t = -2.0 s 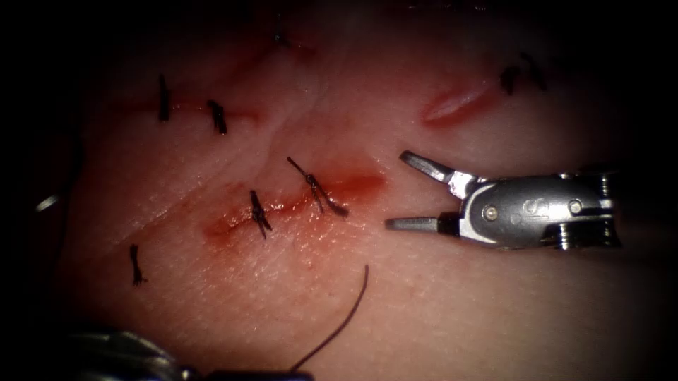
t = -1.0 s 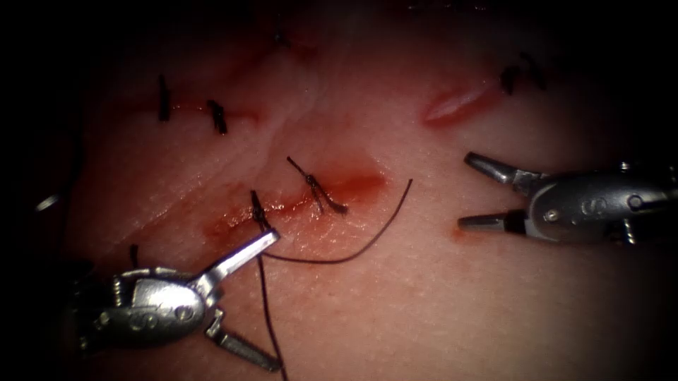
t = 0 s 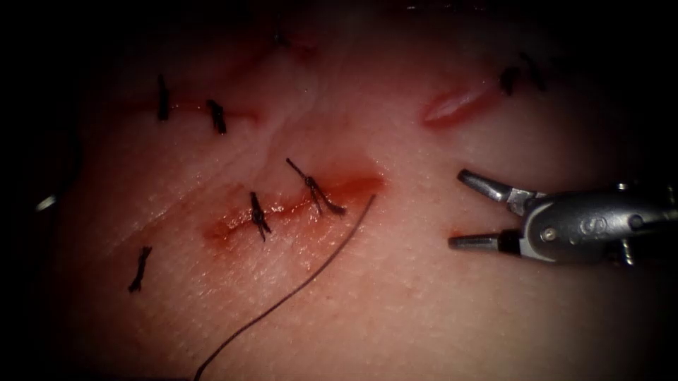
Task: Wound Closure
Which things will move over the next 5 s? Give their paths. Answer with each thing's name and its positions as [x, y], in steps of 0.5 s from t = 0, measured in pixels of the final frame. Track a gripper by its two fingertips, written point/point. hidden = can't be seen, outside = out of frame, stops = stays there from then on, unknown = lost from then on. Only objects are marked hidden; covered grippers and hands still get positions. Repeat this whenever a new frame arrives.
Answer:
curved black suture scrap: [332, 202] [332, 201] [332, 201] [332, 201] [332, 200] [323, 188] [306, 174] [299, 178] [292, 179] [291, 181] hidden
left gripper: outside [42, 132]/[55, 250] [262, 131]/[273, 236] [305, 154]/[313, 225] [336, 171]/[341, 215] [333, 169]/[336, 193] [310, 160]/[313, 172] [295, 167]/[297, 179] [282, 171]/[284, 183] [288, 174]/[290, 185] [287, 178]/[290, 189]
right gripper: [459, 174]/[449, 242] [459, 181]/[447, 250] [463, 178]/[450, 249] [458, 135]/[444, 209] [448, 113]/[434, 187] [421, 119]/[406, 192] [371, 126]/[354, 201] [309, 143]/[295, 214] [265, 153]/[255, 219] [256, 144]/[249, 207] [244, 160]/[239, 201]

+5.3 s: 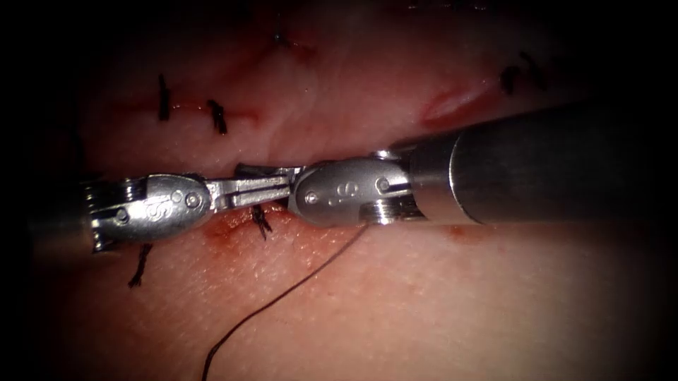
knotted black suture scrap: [140, 266] [140, 267] [142, 270] [123, 331] [116, 329] [163, 155] [209, 154] [176, 169] [161, 182] [160, 166] [160, 166]
curved black suture scrap: hidden hidden [204, 300] [160, 340] [163, 330] [196, 159] [234, 151] [218, 155] [223, 147] [226, 138] [226, 138]
left gripper: [287, 180]/[289, 192] [256, 225]/[257, 237] [208, 310]/[209, 322] [148, 333]/[153, 346] outside [185, 157]/[202, 238] [226, 153]/[238, 192] [201, 163]/[210, 198] [155, 238]/[162, 304] [144, 227]/[149, 315] [198, 128]/[213, 210]
right gripper: [236, 169]/[233, 198] [315, 145]/[305, 213] [465, 147]/[449, 218] [452, 155]/[438, 226] [447, 157]/[432, 228] [432, 165]/[416, 238] [409, 178]/[392, 249] [399, 184]/[382, 254] [398, 186]/[381, 256] [405, 184]/[389, 257] [433, 166]/[424, 254]

